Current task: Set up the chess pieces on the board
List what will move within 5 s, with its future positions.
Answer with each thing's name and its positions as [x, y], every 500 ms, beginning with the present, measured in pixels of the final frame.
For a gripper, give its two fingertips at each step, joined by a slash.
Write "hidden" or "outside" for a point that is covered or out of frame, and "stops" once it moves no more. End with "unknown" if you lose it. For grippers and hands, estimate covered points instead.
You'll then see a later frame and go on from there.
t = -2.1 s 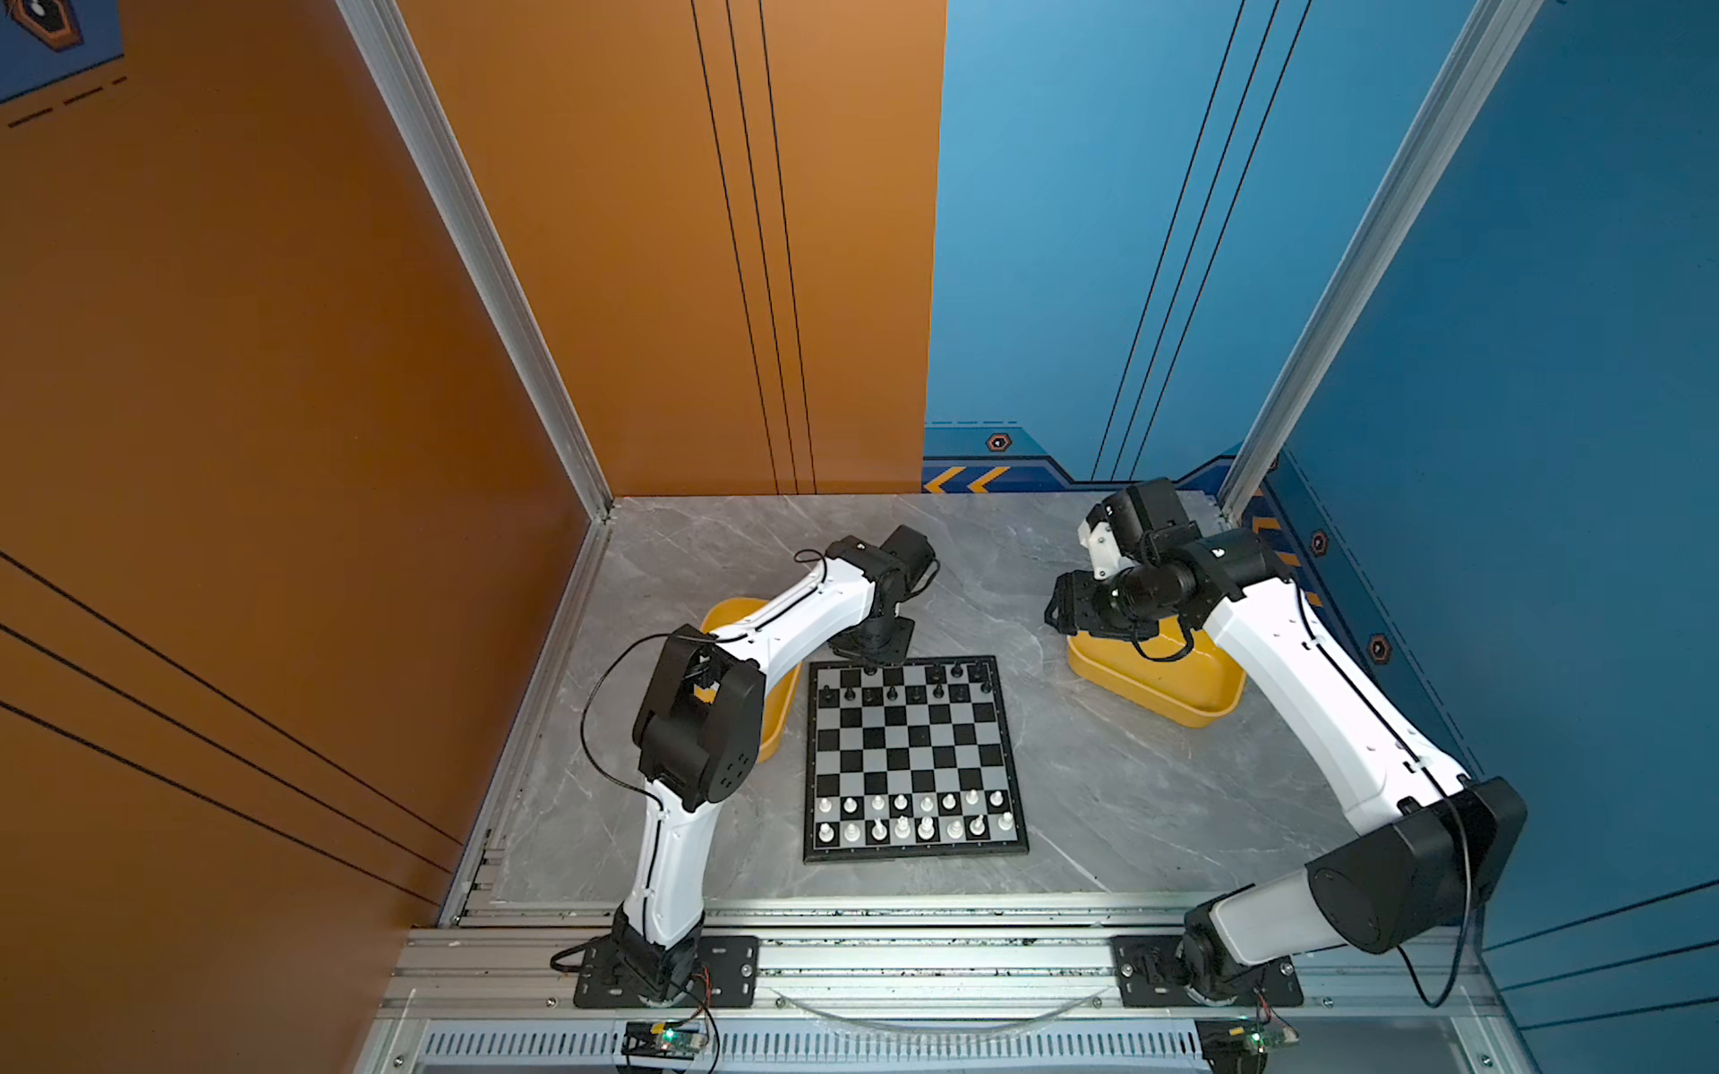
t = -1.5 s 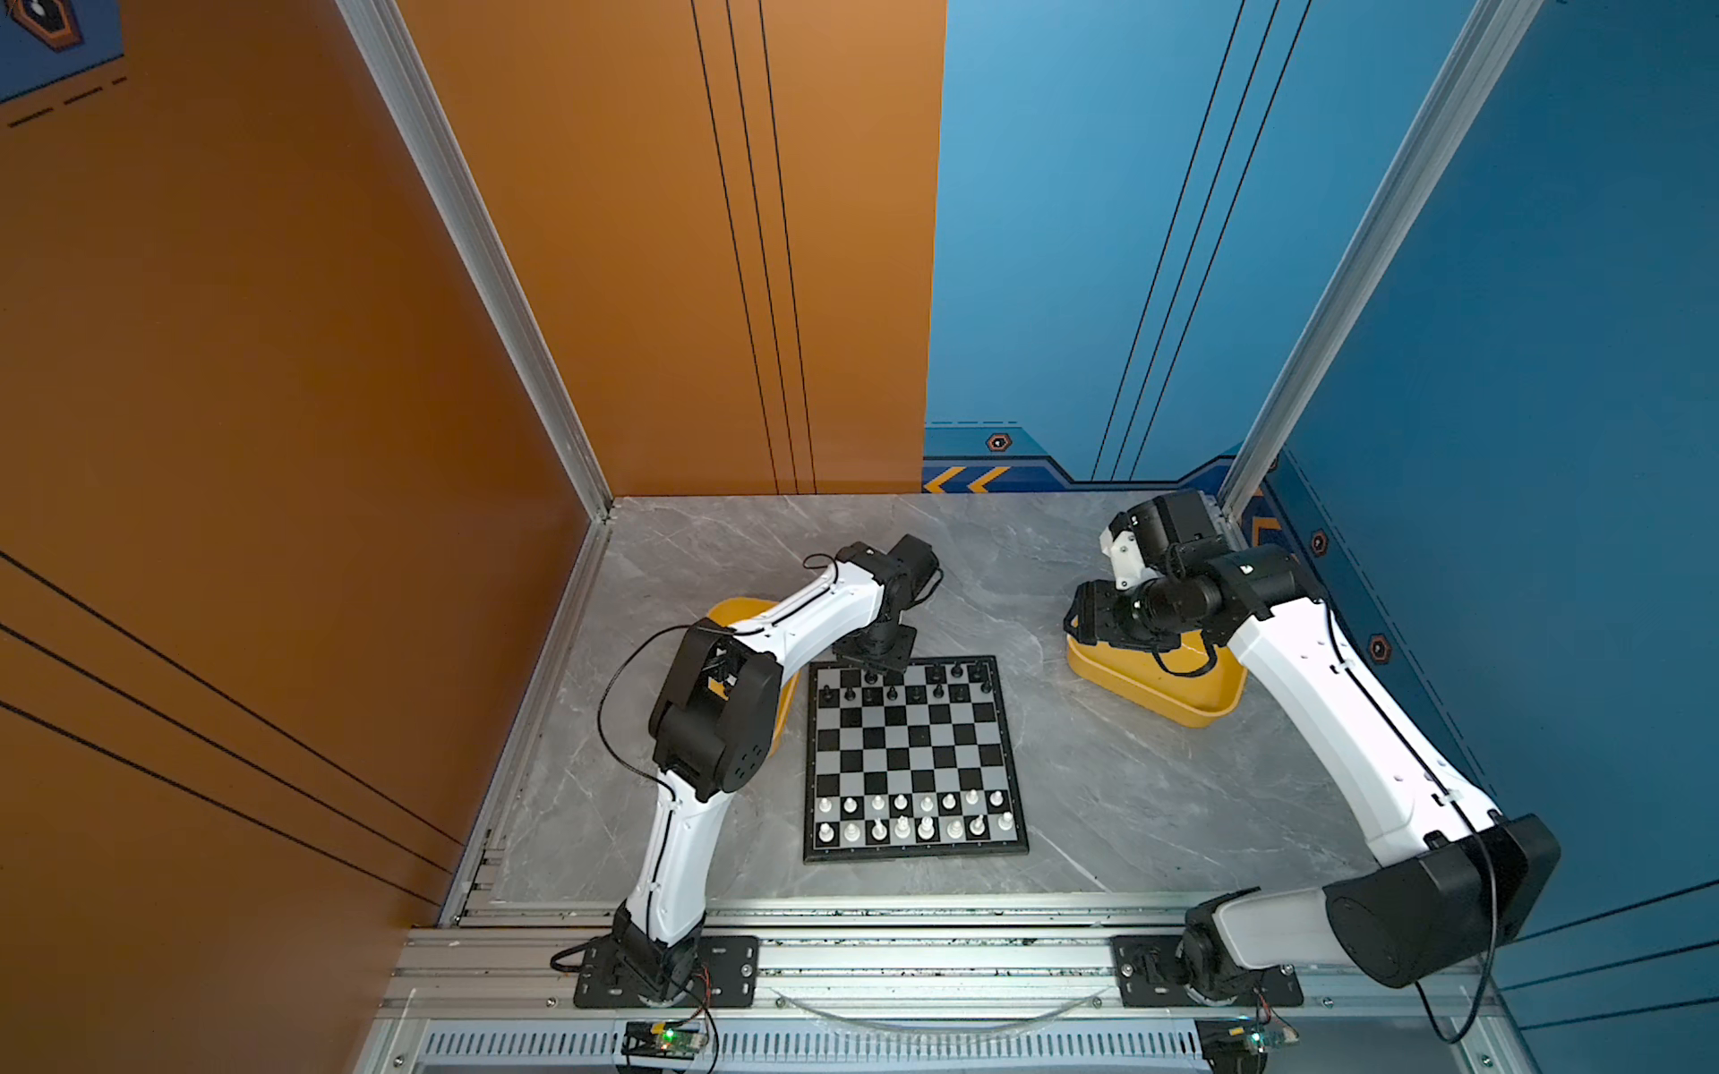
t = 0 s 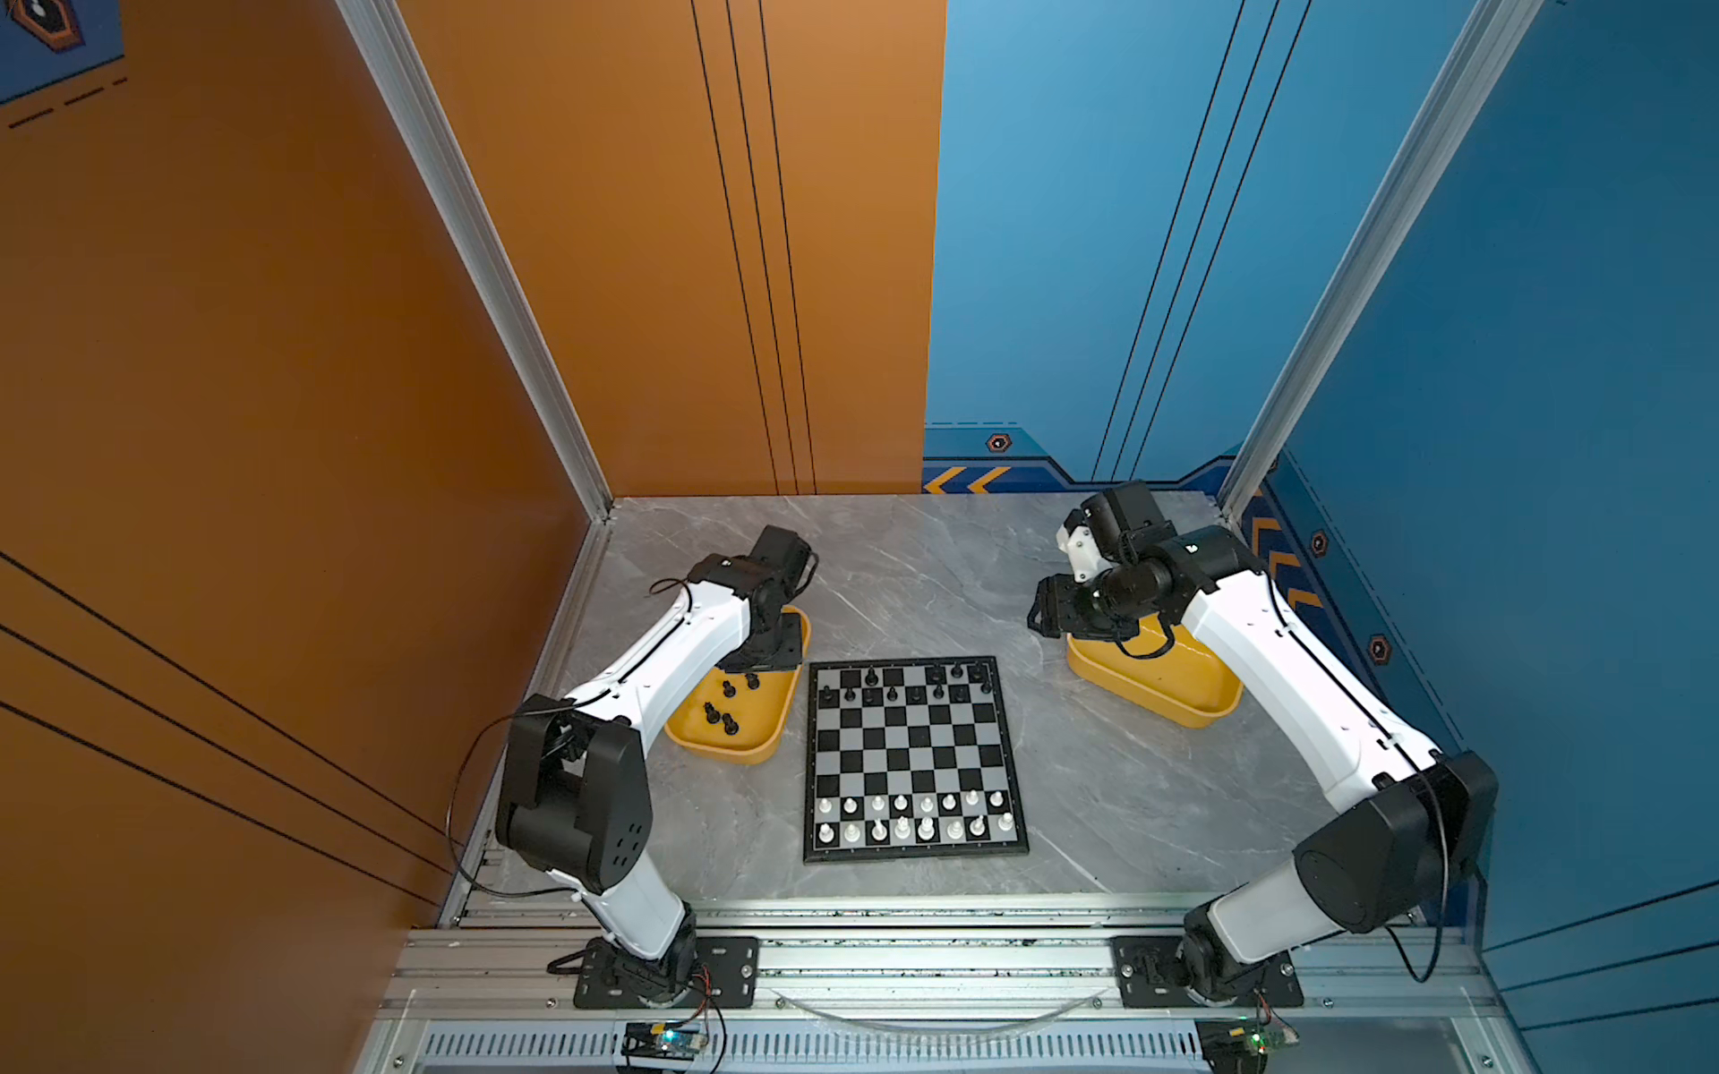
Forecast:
black chess piece: [752, 679] [752, 679] [752, 679] [752, 679] [753, 678] [756, 669] [771, 656] [811, 659] [844, 663] [849, 674] [849, 677]
robot's left gripper: [751, 661]/[783, 660] [734, 676]/[762, 670] [743, 672]/[765, 666] [745, 672]/[764, 667] [748, 672]/[758, 669] [755, 669]/[758, 668] [766, 635]/[770, 634] [817, 634]/[821, 633] [844, 658]/[848, 658] stops

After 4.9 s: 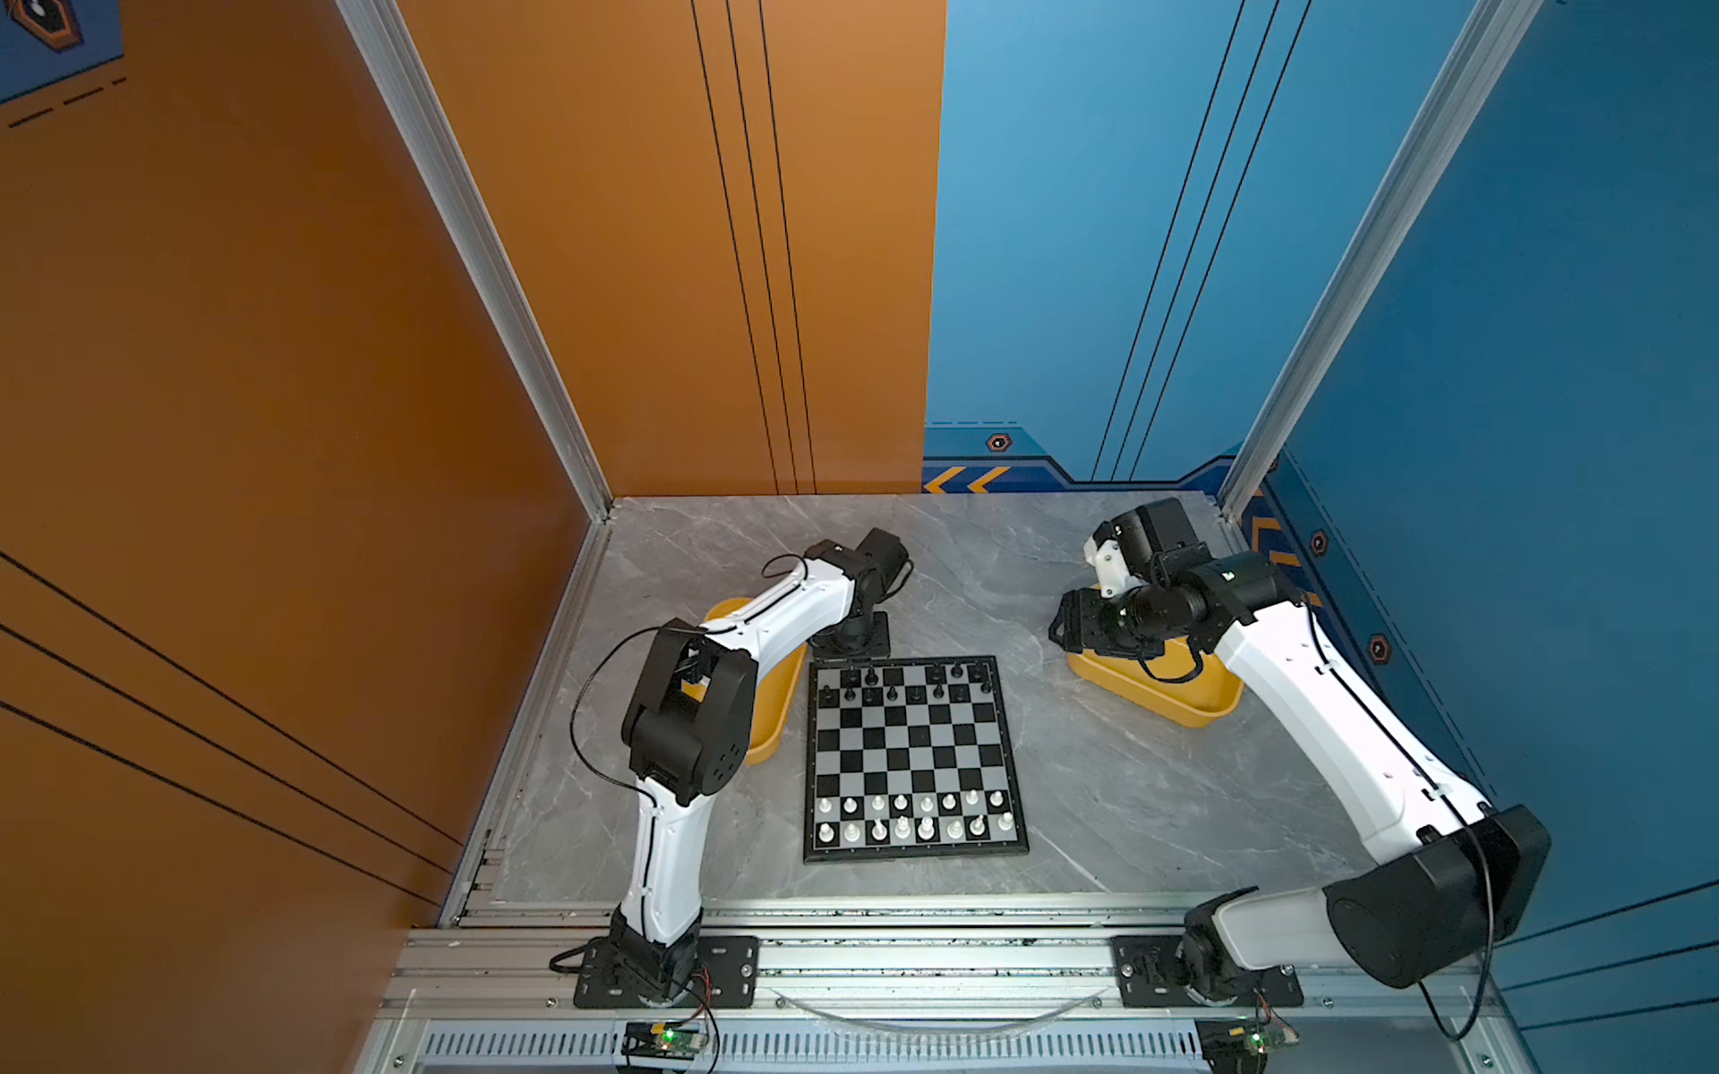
black chess piece: hidden hidden hidden hidden [728, 687] [728, 687] [728, 687] [728, 687] [730, 684] [773, 656] [818, 654]
robot's left gripper: [852, 664]/[855, 664] [852, 667]/[856, 666] [844, 667]/[861, 666] [817, 637]/[840, 633] [744, 669]/[768, 663] [713, 682]/[735, 675] [714, 690]/[734, 685] [722, 689]/[733, 686] [726, 685]/[732, 683] [783, 639]/[789, 637] [825, 648]/[831, 648]
robot's right gripper: [1051, 634]/[1092, 639] [1054, 633]/[1096, 638] [1056, 632]/[1098, 637] [1045, 624]/[1086, 630] [1017, 610]/[1057, 615] [1006, 603]/[1045, 607] [1003, 599]/[1042, 603] [1000, 599]/[1038, 603] [997, 596]/[1037, 600] [1002, 612]/[1042, 615] [1019, 622]/[1060, 625]

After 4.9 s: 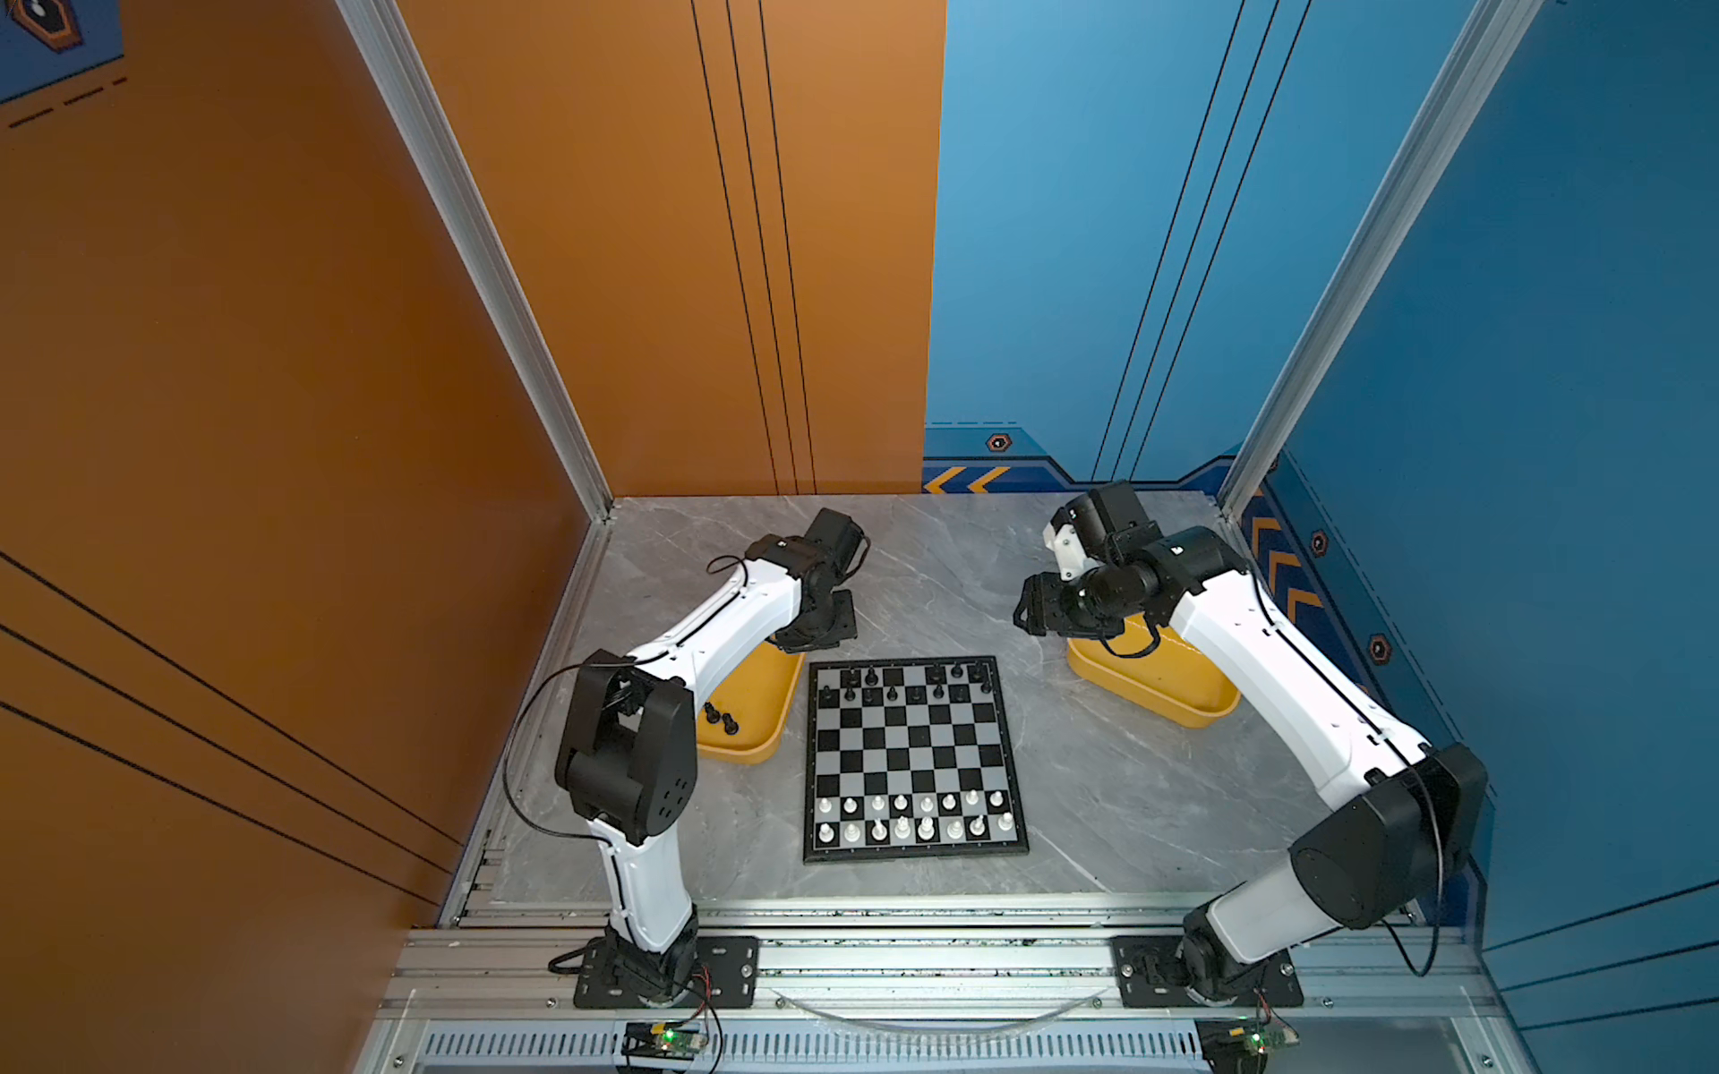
black chess piece: [728, 722] [728, 722] [728, 722] [728, 722] [728, 722] [728, 722] [728, 722] [728, 722] [726, 722] [739, 695] [799, 656]
robot's left gripper: [821, 640]/[827, 640] [829, 655]/[835, 654] [827, 674]/[833, 673] [820, 676]/[840, 674] [811, 645]/[835, 640] [721, 702]/[749, 693] [710, 722]/[735, 712] [713, 725]/[735, 717] [718, 719]/[729, 715] [731, 690]/[739, 687] [775, 628]/[783, 626]

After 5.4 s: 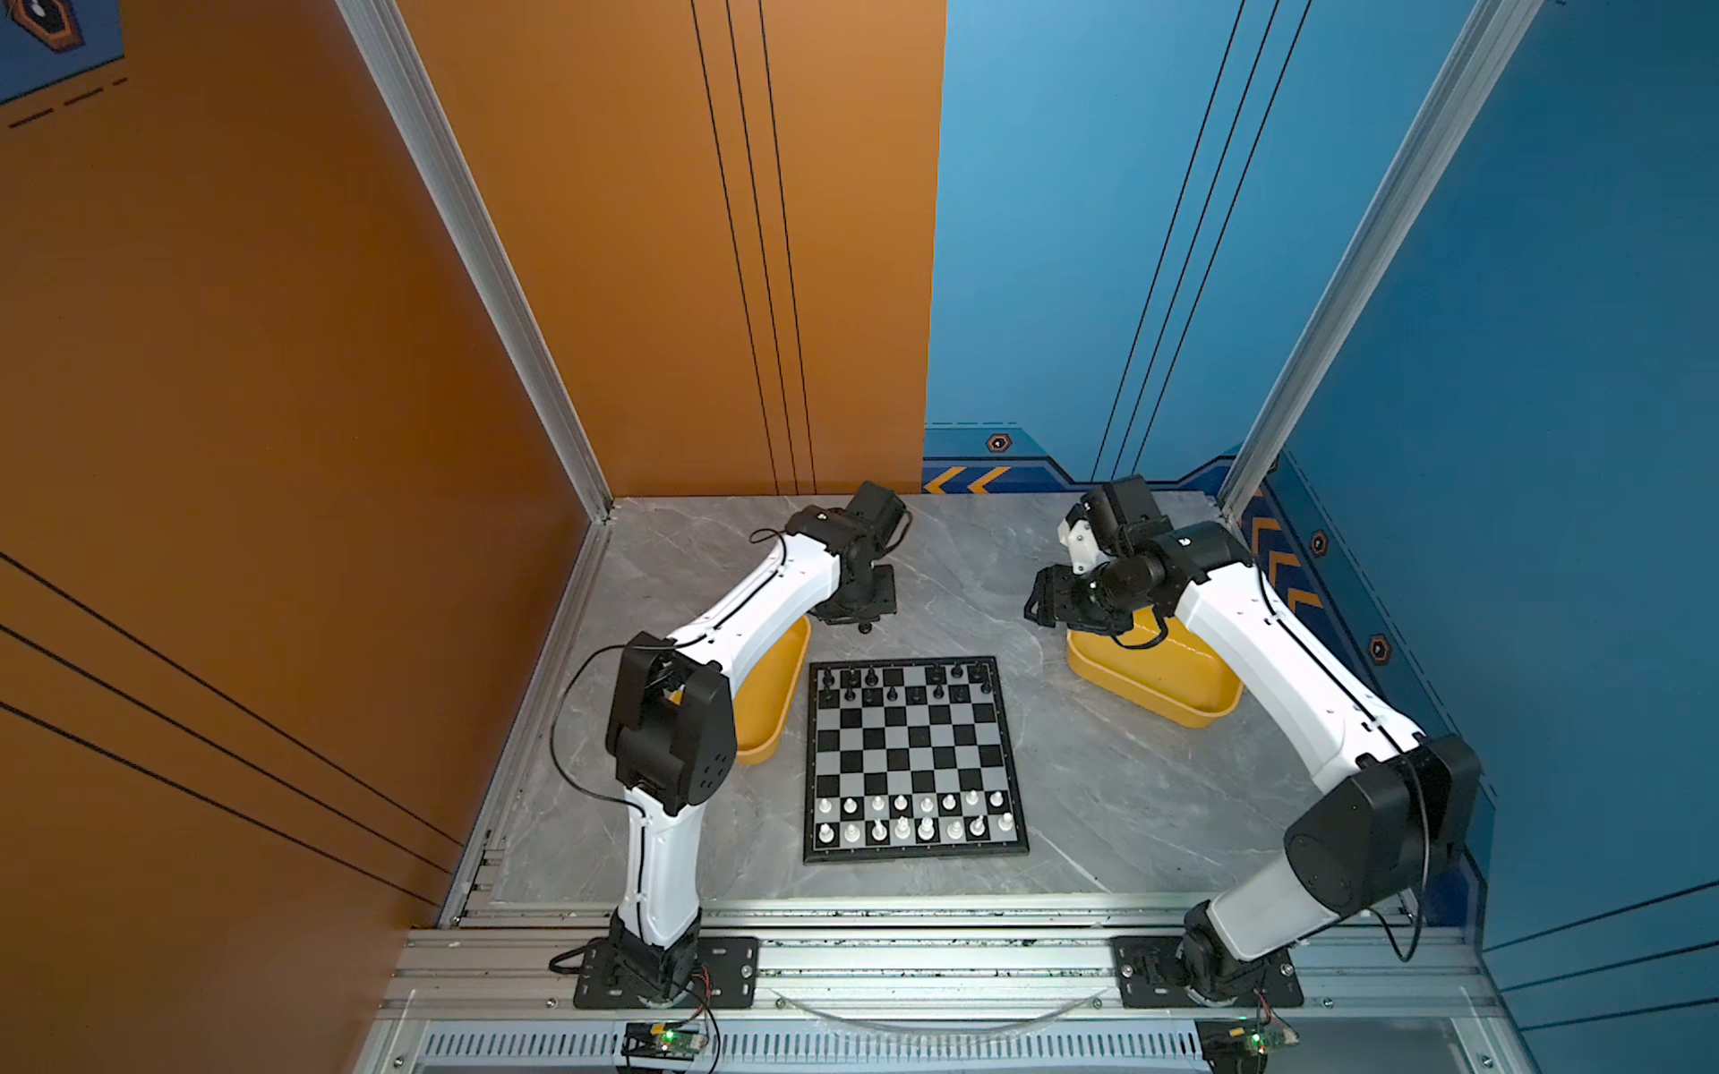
black chess piece: [865, 623] [907, 642] [919, 656] [917, 663] stops
robot's left gripper: [861, 614]/[868, 613] [907, 634]/[914, 634] [920, 649]/[927, 649] [918, 656]/[925, 656] [915, 660]/[923, 660] [909, 665]/[920, 665] [902, 664]/[922, 664] [890, 647]/[917, 646] [770, 640]/[801, 633] [704, 701]/[731, 692] [696, 701]/[720, 691]
robot's right gripper: [1026, 612]/[1066, 618] [1053, 618]/[1093, 626] [1071, 626]/[1111, 636] [1077, 630]/[1117, 640] [1079, 631]/[1119, 641] [1079, 631]/[1119, 641] [1079, 631]/[1119, 641] [1071, 624]/[1111, 634] [1032, 616]/[1071, 623] [1003, 608]/[1041, 613] [971, 602]/[1008, 605]

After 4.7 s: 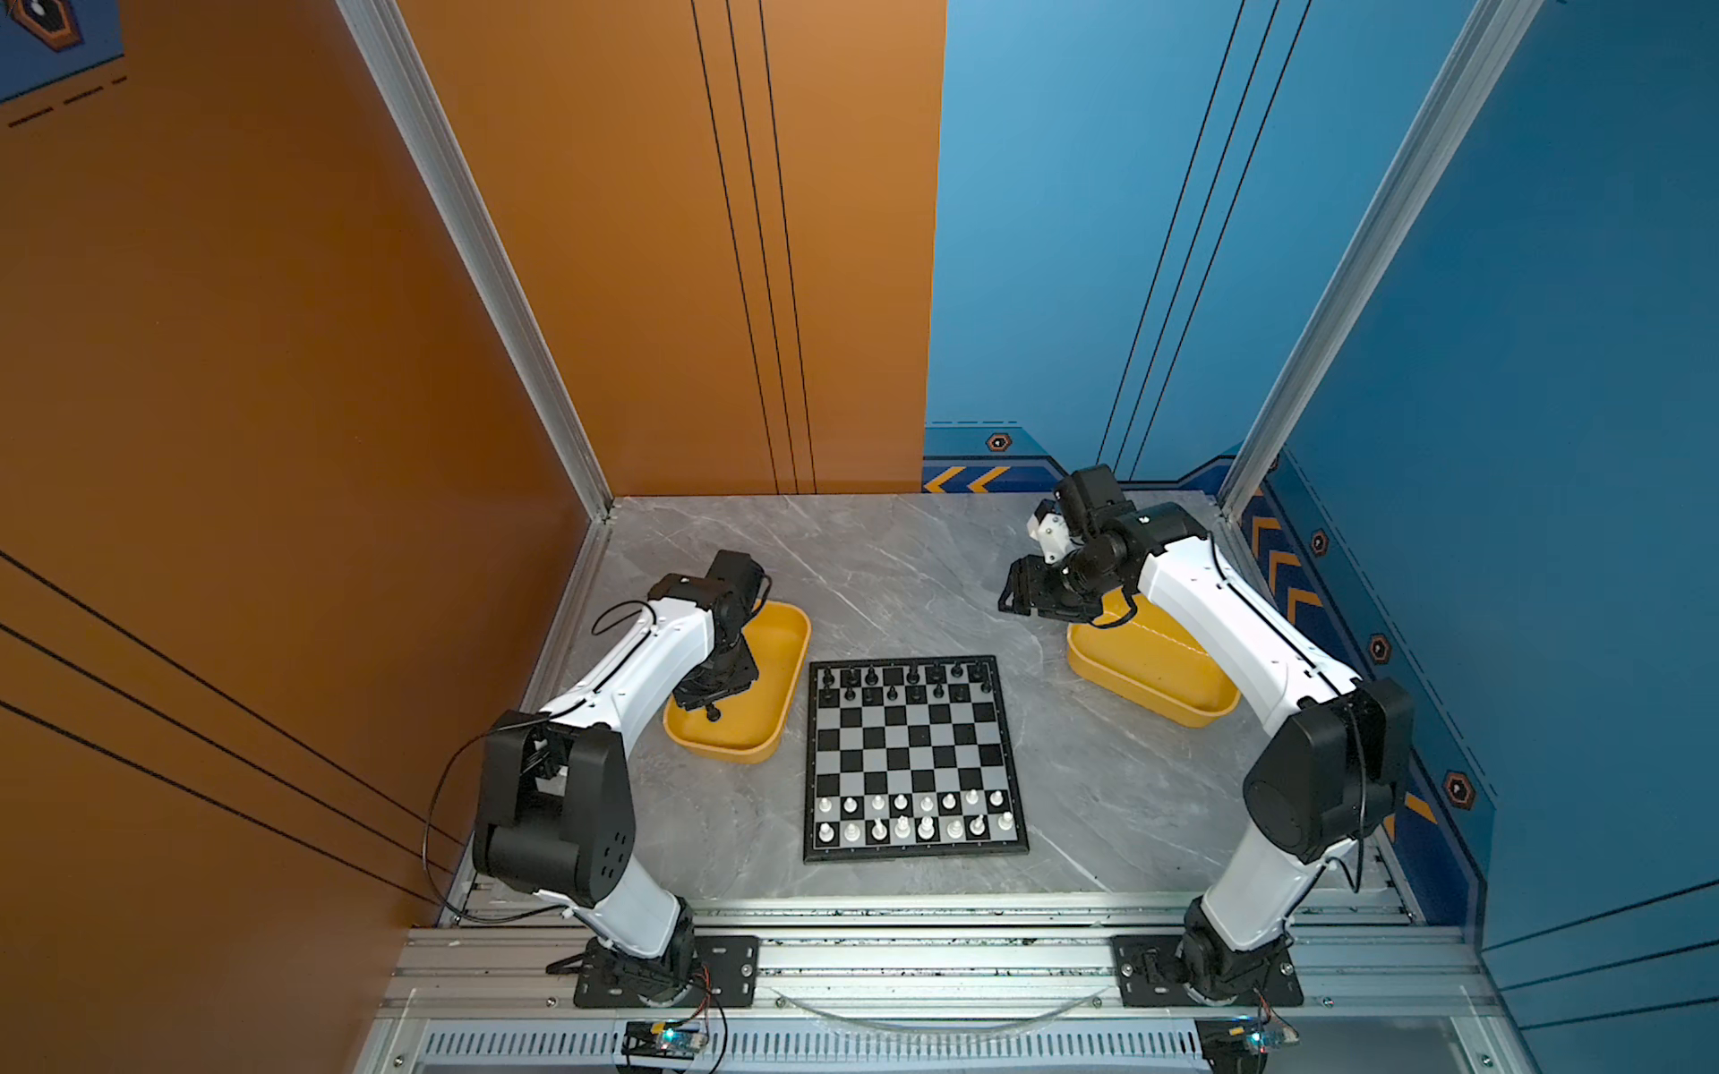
black chess piece: [709, 712] [709, 712] [709, 712] [712, 700] [725, 675] [790, 616] [880, 625] [897, 648] [897, 665] stops
robot's left gripper: [696, 701]/[722, 691] [699, 706]/[723, 697] [695, 708]/[715, 700] [704, 707]/[711, 705] [717, 666]/[724, 664] [790, 599]/[796, 597] [885, 617]/[891, 616] [898, 638]/[905, 638] [897, 658]/[904, 657] stops
robot's right gripper: [1000, 607]/[1038, 612] [939, 617]/[976, 617] [925, 626]/[961, 625] [920, 615]/[957, 613] [926, 619]/[963, 617] [963, 635]/[1002, 634] [1011, 642]/[1050, 644] [1028, 647]/[1067, 651] stops

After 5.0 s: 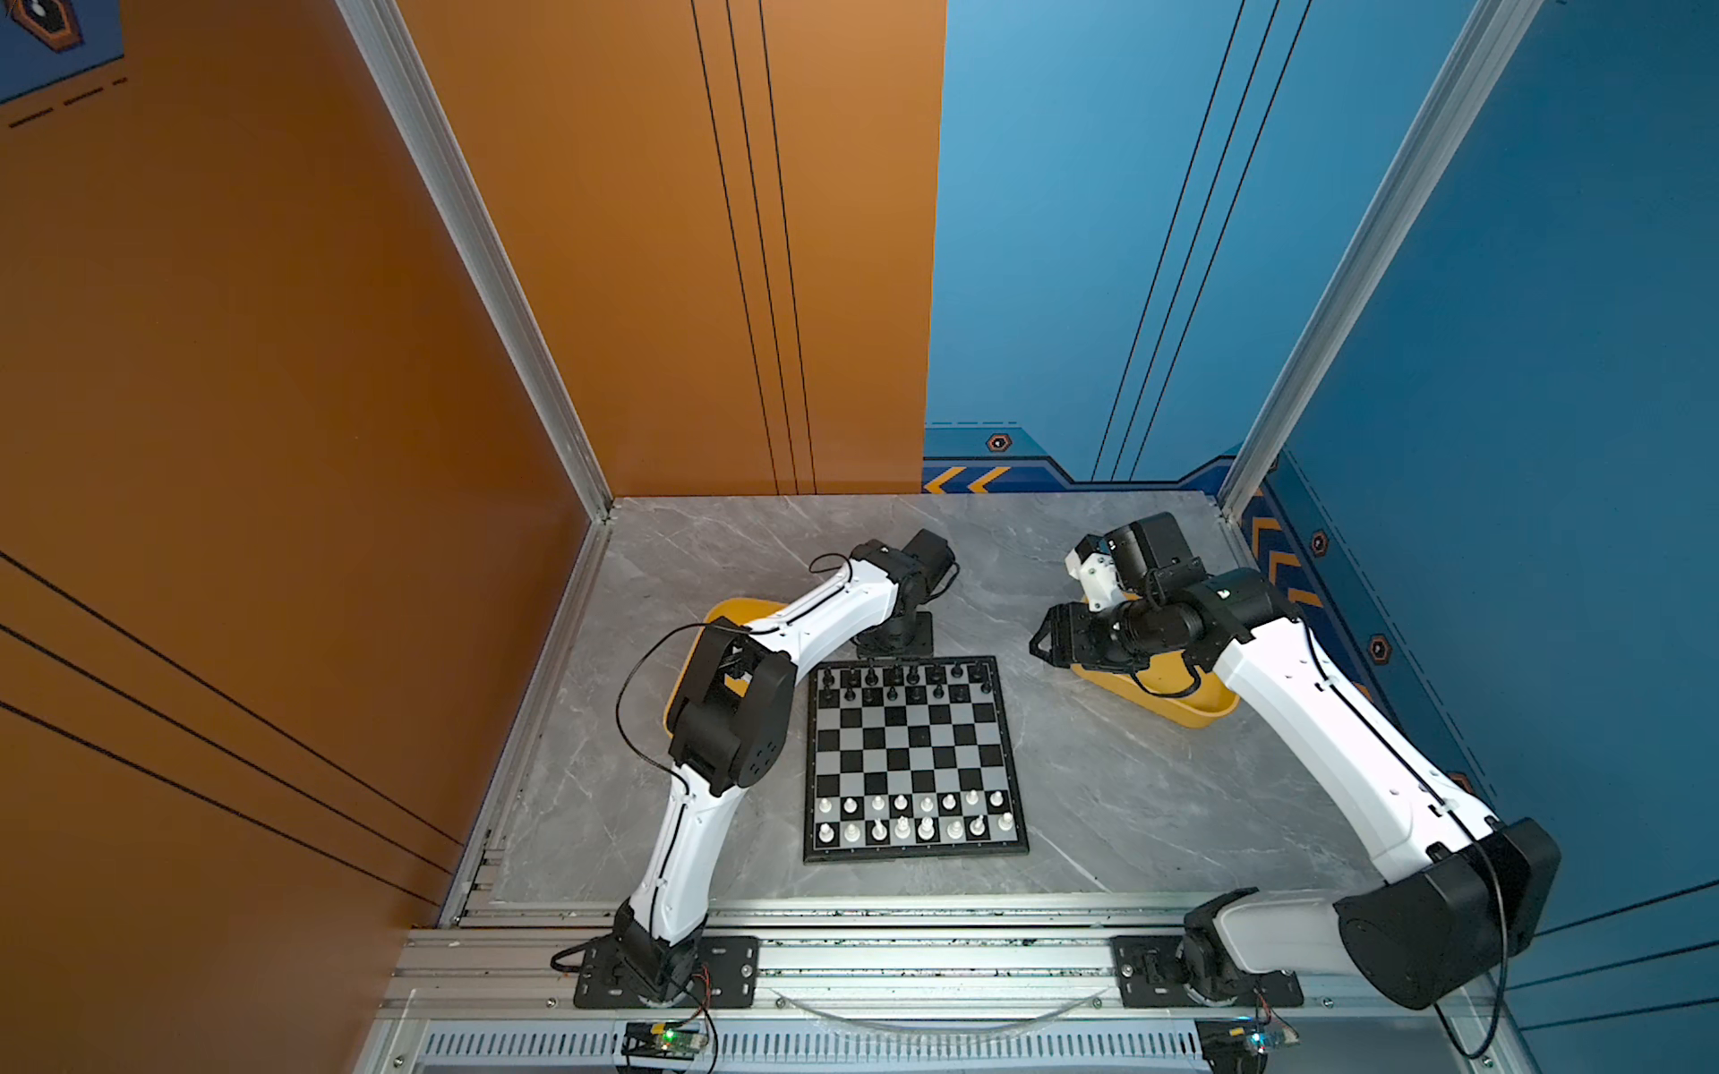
robot's left gripper: [892, 663]/[906, 662] [883, 655]/[910, 654] [855, 606]/[901, 606] [707, 608]/[777, 596] [657, 678]/[726, 663] [657, 672]/[726, 663] [670, 669]/[736, 663] [661, 658]/[728, 652] [660, 655]/[726, 648] [667, 652]/[731, 647] [676, 648]/[739, 645]
robot's right gripper: [1031, 648]/[1071, 652] [1030, 646]/[1070, 650] [1031, 635]/[1071, 640] [1080, 615]/[1146, 631] [1145, 653]/[1216, 672] [1145, 660]/[1215, 675] [1137, 651]/[1205, 664] [1132, 640]/[1199, 652] [1122, 638]/[1188, 647] stops

